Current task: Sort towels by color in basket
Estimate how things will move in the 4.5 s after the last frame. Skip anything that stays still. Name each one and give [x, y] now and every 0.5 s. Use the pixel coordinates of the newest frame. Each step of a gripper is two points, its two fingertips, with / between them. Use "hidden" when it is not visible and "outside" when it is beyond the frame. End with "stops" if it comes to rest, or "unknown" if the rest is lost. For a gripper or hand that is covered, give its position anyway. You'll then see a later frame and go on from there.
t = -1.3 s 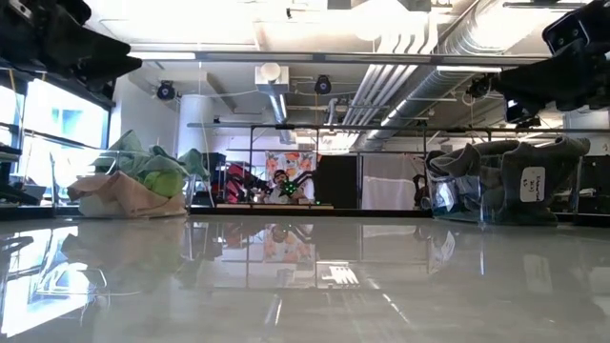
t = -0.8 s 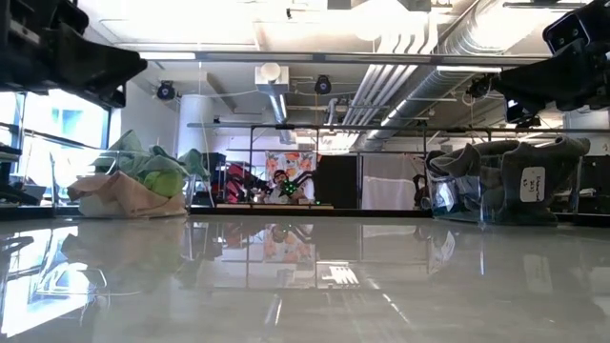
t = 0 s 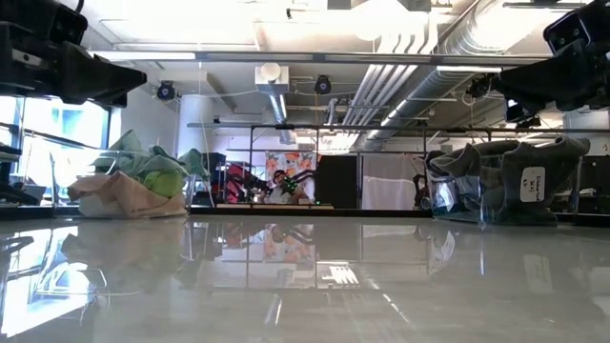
robot's right gripper: [500, 81]/[493, 86] [497, 80]/[490, 87] [495, 98]/[488, 104] stops

